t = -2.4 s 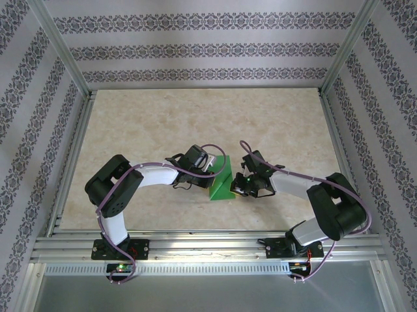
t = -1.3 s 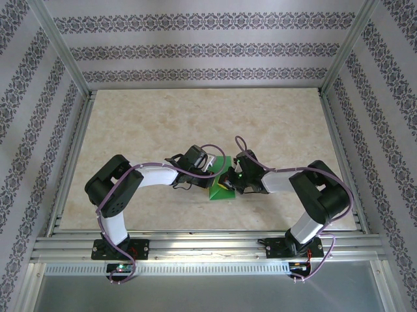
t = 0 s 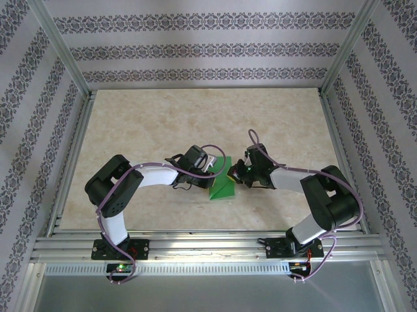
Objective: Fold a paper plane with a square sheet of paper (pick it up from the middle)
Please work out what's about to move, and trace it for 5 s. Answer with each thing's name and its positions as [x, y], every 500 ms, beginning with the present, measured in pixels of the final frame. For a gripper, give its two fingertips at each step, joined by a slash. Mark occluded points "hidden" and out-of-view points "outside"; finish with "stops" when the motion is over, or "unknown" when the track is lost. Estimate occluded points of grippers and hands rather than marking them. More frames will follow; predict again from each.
robot's left gripper: [212, 182]/[212, 182] [212, 182]/[212, 182] [212, 182]/[212, 182] [209, 181]/[213, 182] [219, 180]/[219, 180] [223, 192]/[223, 192] [219, 196]/[219, 196] [216, 198]/[216, 198] [216, 194]/[216, 194] [222, 188]/[222, 188] [218, 194]/[218, 194]

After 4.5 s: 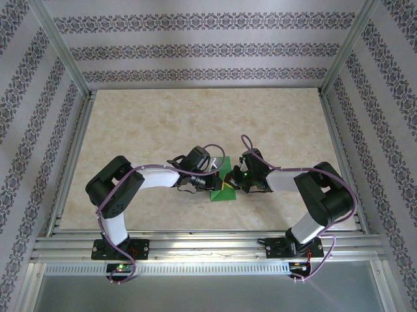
robot's left gripper: [222, 188]/[222, 188] [218, 194]/[218, 194] [217, 194]/[217, 194] [217, 194]/[217, 194] [217, 195]/[217, 195] [222, 187]/[222, 187] [224, 187]/[224, 187] [221, 189]/[221, 189] [211, 199]/[211, 199] [209, 194]/[210, 194] [216, 184]/[216, 184]
robot's right gripper: [225, 182]/[225, 182] [225, 182]/[225, 182] [220, 183]/[220, 183] [231, 173]/[231, 173] [225, 179]/[225, 179] [227, 181]/[227, 181] stops

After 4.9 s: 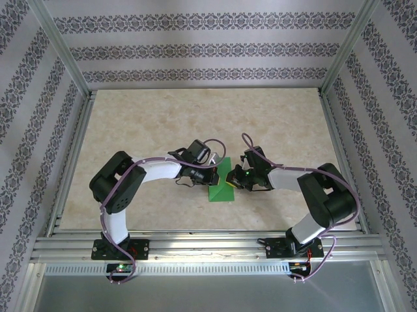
green sheet of paper: [220, 179] [220, 180] [220, 180] [220, 180] [220, 180] [220, 180] [220, 180] [222, 178] [235, 173] [258, 168] [226, 177]
robot's left gripper: [217, 183]/[217, 183] [215, 187]/[215, 187] [215, 187]/[215, 187] [216, 188]/[216, 188] [216, 188]/[216, 188] [216, 188]/[216, 188] [216, 188]/[216, 188] [214, 188]/[216, 188] [194, 162]/[209, 165] [160, 164]/[182, 163] [149, 166]/[166, 162]
robot's right gripper: [226, 180]/[227, 181] [232, 188]/[237, 191] [230, 194]/[234, 197] [225, 191]/[229, 194] [223, 180]/[229, 186] [223, 178]/[229, 183] [222, 174]/[227, 178] [224, 177]/[224, 177] [241, 160]/[241, 160] [255, 159]/[255, 159] [212, 177]/[216, 175]

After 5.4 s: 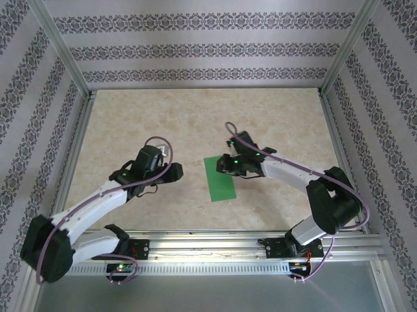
robot's left gripper: [171, 171]/[181, 170] [196, 175]/[201, 173] [204, 178]/[210, 175] [207, 179]/[212, 176] [208, 179]/[214, 177] [207, 179]/[214, 176] [208, 180]/[214, 177] [210, 179]/[215, 176] [212, 177]/[213, 177] [209, 177]/[210, 177] [209, 177]/[209, 177]
robot's right gripper: [217, 169]/[222, 170] [228, 175]/[228, 175] [229, 180]/[229, 180] [229, 179]/[229, 179] [229, 179]/[229, 179] [229, 179]/[229, 179] [229, 179]/[229, 179] [229, 179]/[229, 179] [229, 179]/[229, 179] [218, 182]/[223, 181] [208, 202]/[214, 192]

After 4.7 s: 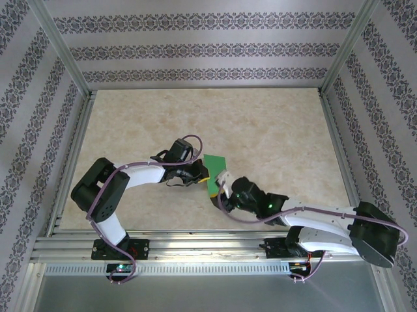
robot's left gripper: [209, 177]/[209, 177] [209, 177]/[209, 177] [209, 177]/[209, 177] [205, 178]/[210, 175] [198, 158]/[204, 155] [210, 163]/[213, 162] [209, 168]/[211, 167] stops
robot's right gripper: [212, 195]/[218, 188] [208, 200]/[213, 190] [210, 195]/[213, 191] [214, 192]/[214, 192] [211, 188]/[211, 188] [206, 190]/[206, 190] [208, 188]/[208, 188] [211, 185]/[211, 185] [214, 185]/[214, 185] stops

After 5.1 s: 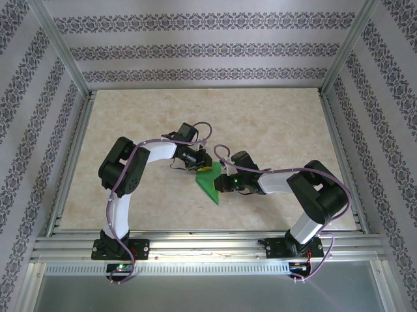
robot's left gripper: [209, 168]/[211, 167] [209, 168]/[211, 167] [209, 168]/[211, 167] [208, 168]/[211, 167] [201, 164]/[203, 163] [204, 175]/[204, 175] [209, 182]/[209, 182] [208, 186]/[208, 186] stops
robot's right gripper: [214, 185]/[214, 185] [214, 186]/[214, 186] [214, 186]/[214, 186] [214, 186]/[214, 186] [214, 186]/[214, 186] [214, 186]/[214, 186] [214, 186]/[214, 186] [214, 186]/[214, 186] [214, 186]/[214, 186] [215, 181]/[218, 181] [208, 196]/[208, 196]

